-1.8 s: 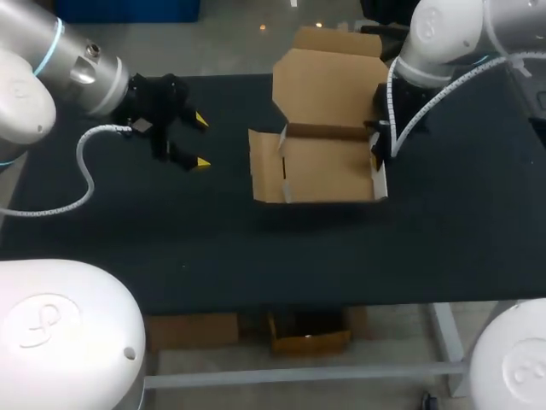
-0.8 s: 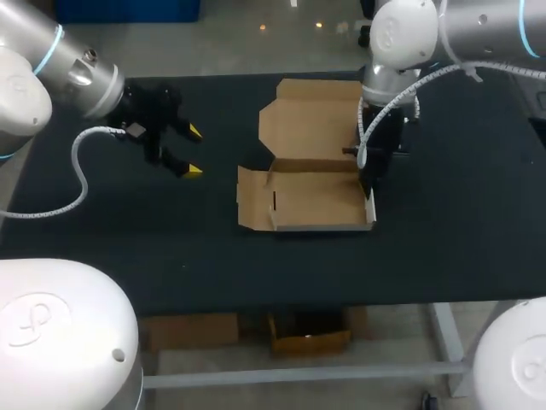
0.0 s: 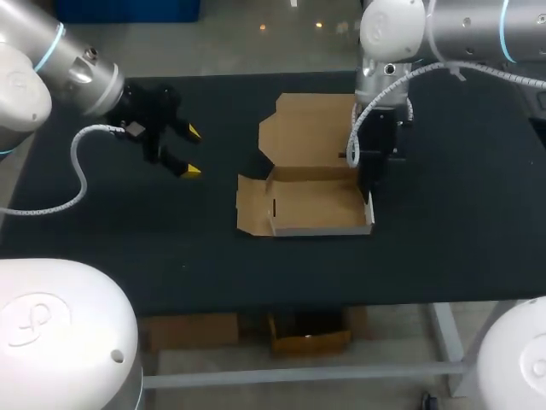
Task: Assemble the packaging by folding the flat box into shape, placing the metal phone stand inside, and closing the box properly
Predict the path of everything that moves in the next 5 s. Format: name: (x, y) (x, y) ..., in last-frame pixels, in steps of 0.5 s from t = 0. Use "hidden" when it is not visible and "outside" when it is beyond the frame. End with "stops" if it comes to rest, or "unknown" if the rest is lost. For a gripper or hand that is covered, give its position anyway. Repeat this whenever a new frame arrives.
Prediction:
robot's right gripper: (373, 198) (366, 202) (362, 201) (364, 207) (364, 208) (363, 206) (364, 207) (363, 208) (364, 206) (370, 204) (371, 199)

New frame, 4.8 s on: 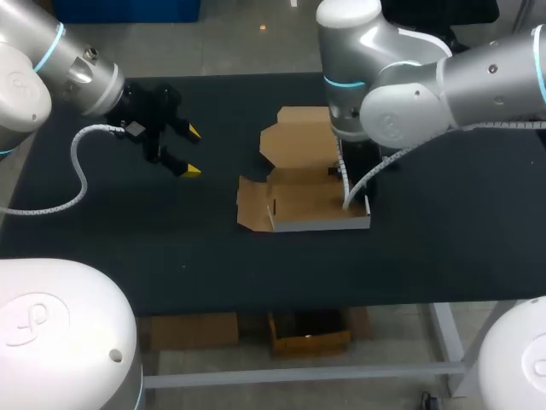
robot's left gripper: (193, 152) (193, 152) (193, 152) (193, 152) (193, 152) (193, 152) (193, 152) (193, 152) (193, 167) (204, 188) (206, 186)

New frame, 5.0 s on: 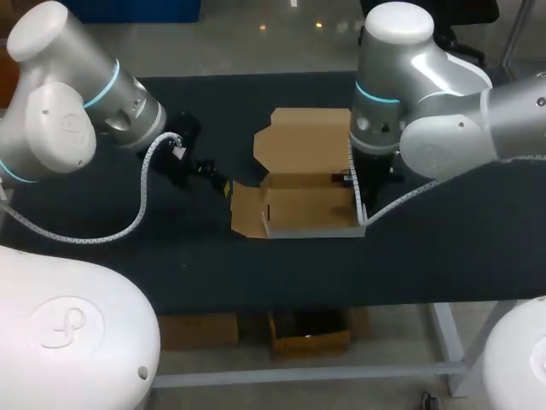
cardboard mailer box: (302, 175) (302, 175) (302, 175) (302, 175) (308, 174) (314, 174) (312, 174) (304, 174) (304, 174) (305, 174) (309, 174)
robot's left gripper: (206, 186) (217, 198) (230, 201) (235, 201) (246, 196) (262, 192) (263, 194) (232, 185) (216, 191) (223, 199) (235, 199)

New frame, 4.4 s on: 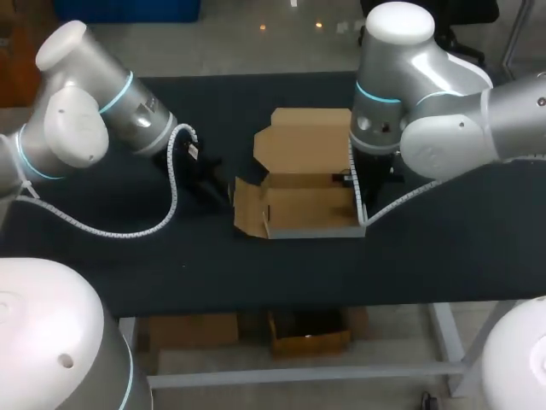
robot's left gripper: (221, 198) (233, 200) (247, 197) (259, 196) (267, 198) (270, 199) (270, 197) (267, 197) (265, 198) stops

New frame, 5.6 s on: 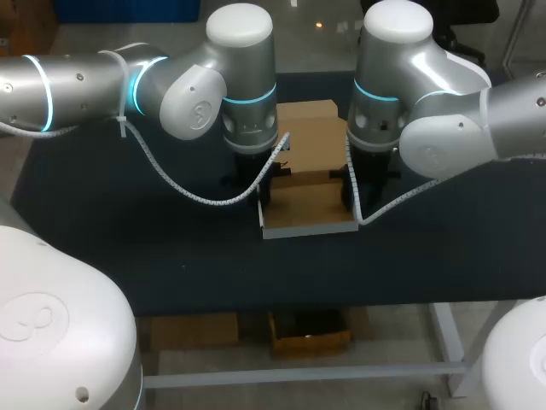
cardboard mailer box: (303, 169) (300, 172) (294, 173) (290, 173) (286, 173) stops
robot's left gripper: (258, 202) (254, 203) (247, 202) (241, 202) (237, 202) (233, 201) (233, 201) (232, 201) (235, 200) (233, 201) (229, 198)
robot's right gripper: (363, 204) (363, 192) (377, 185) (391, 183) (391, 183) (411, 191) (426, 193) stops

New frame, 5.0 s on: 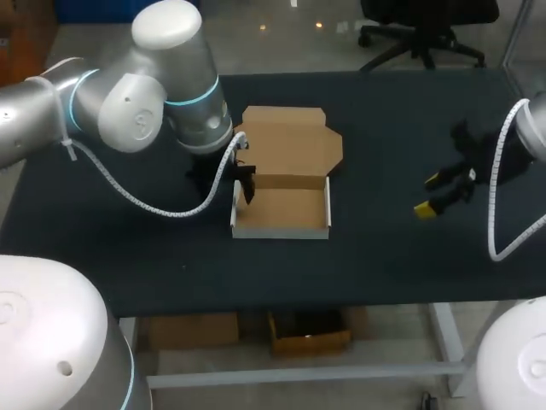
robot's left gripper: (229, 198) (219, 194) (207, 197) (184, 200) (160, 198) (149, 195) (138, 198) (137, 192) (140, 186) stops
robot's right gripper: (428, 195) (428, 193) (431, 188) (440, 183) (458, 190) (474, 193) (491, 203) (498, 207) (500, 206) (502, 203) (501, 198)

